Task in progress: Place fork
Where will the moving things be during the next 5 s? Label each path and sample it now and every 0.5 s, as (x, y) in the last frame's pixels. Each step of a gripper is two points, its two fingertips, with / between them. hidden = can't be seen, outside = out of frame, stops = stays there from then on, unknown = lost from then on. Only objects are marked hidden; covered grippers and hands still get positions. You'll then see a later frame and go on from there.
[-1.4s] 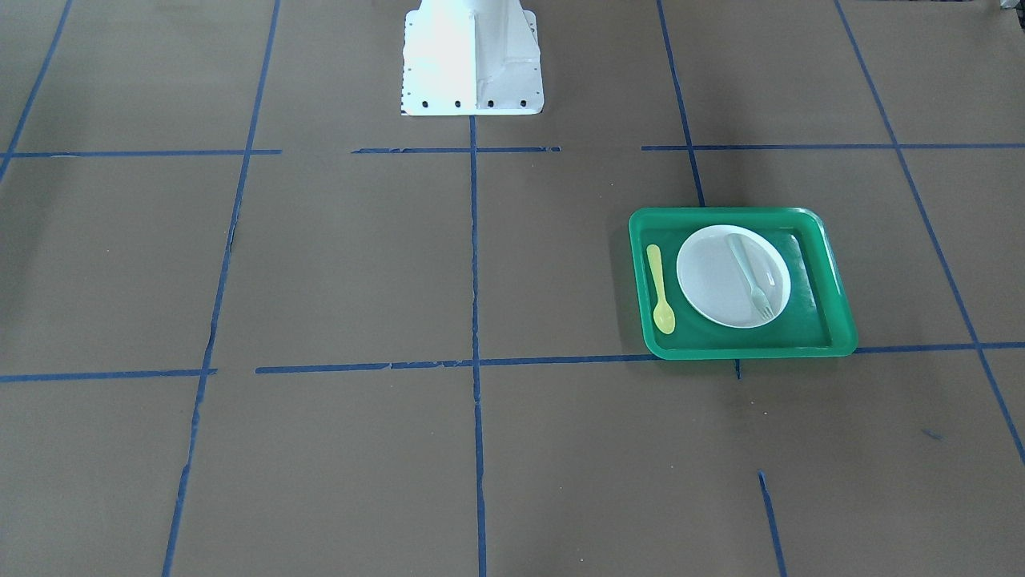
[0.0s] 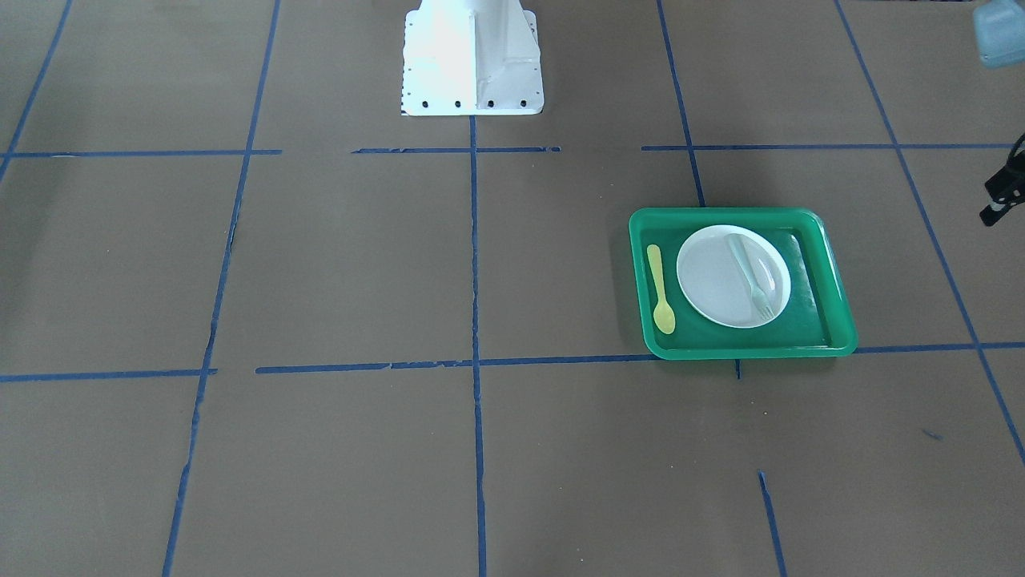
pale green plastic fork: (751, 277) (751, 277) (751, 277) (751, 277) (751, 277) (751, 277) (753, 279) (772, 281) (794, 283) (816, 285) (821, 290)
robot's left gripper: outside/(986, 221) (890, 255)/(833, 257) (793, 263)/(742, 266) (770, 261)/(723, 263) (763, 261)/(724, 264) (762, 262)/(727, 265) (747, 264)/(737, 264) (744, 260)/(739, 260) (755, 258)/(751, 258) (810, 266)/(804, 266) (815, 271)/(810, 271)

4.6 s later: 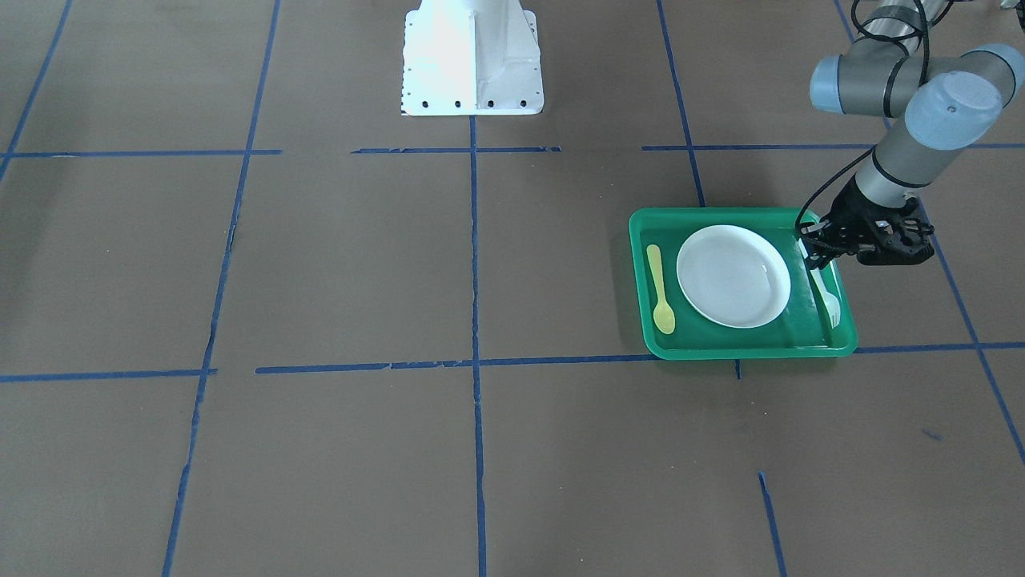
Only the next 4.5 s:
pale green plastic fork: (820, 285) (821, 291) (820, 293) (818, 295) (810, 294) (800, 293) stops
robot's left gripper: (813, 267)/(808, 267) (815, 272)/(810, 272) (812, 273)/(807, 273) (811, 276)/(806, 276) (806, 273)/(795, 273) (820, 262)/(794, 259) (970, 243)/(912, 239) outside outside outside

